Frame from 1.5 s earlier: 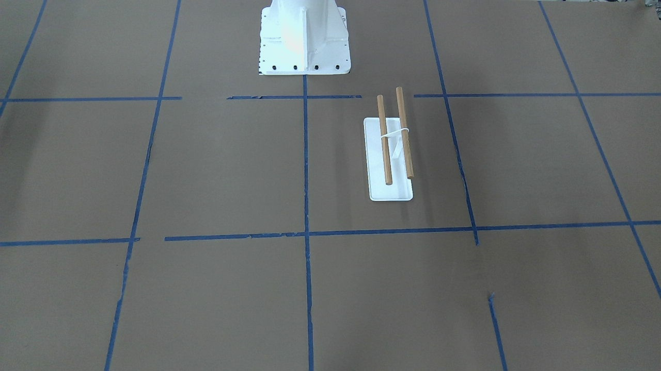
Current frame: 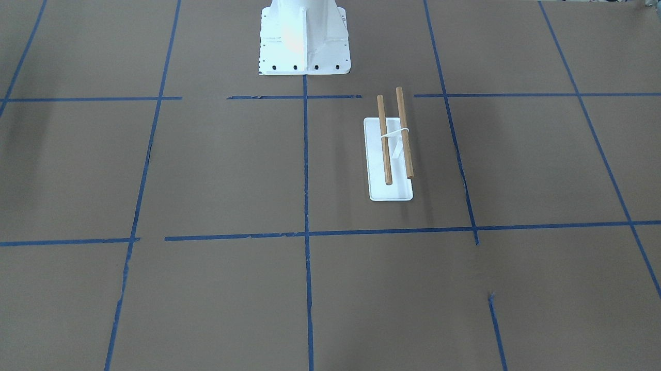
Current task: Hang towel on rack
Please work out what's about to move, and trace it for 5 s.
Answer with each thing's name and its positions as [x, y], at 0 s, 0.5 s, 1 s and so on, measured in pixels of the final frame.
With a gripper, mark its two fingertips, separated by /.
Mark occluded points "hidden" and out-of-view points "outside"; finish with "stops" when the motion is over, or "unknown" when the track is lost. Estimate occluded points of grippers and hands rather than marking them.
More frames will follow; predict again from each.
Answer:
purple towel: hidden hidden hidden hidden hidden [5, 187] [77, 194] [162, 190] [266, 165] [278, 157] [288, 149]
robot's left gripper: outside outside outside outside outside outside/[636, 144] [565, 170]/[525, 157] [446, 152]/[411, 151] [369, 150]/[338, 159] [333, 145]/[304, 158] [320, 148]/[304, 156]
robot's right gripper: outside outside outside outside outside outside [82, 182]/[80, 185] [191, 160]/[189, 162] [255, 141]/[254, 143] [282, 126]/[280, 128] [285, 122]/[283, 124]

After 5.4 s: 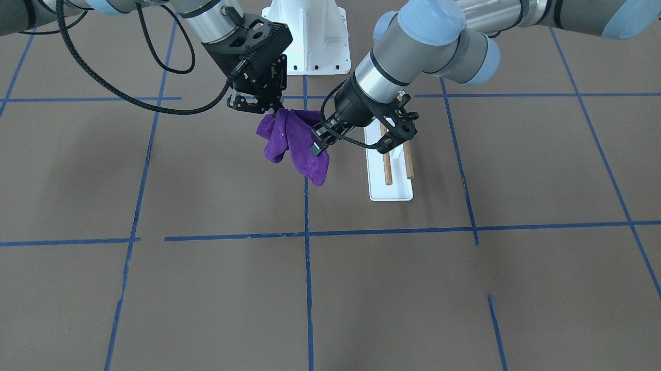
purple towel: [295, 143] [314, 153] [333, 162] [365, 162] [398, 162] [403, 162] [396, 162] stops
robot's left gripper: [314, 154]/[313, 154] [322, 155]/[321, 155] [359, 149]/[359, 150] [415, 155]/[414, 155] [454, 164]/[453, 164] [467, 163]/[448, 166] [516, 164]/[481, 162] [617, 168]/[575, 157] outside/[646, 135] outside outside
robot's right gripper: [285, 121]/[283, 123] [278, 116]/[258, 137] [233, 130]/[195, 155] [151, 157]/[109, 182] [101, 164]/[57, 192] [94, 164]/[49, 192] [26, 160]/outside outside outside stops

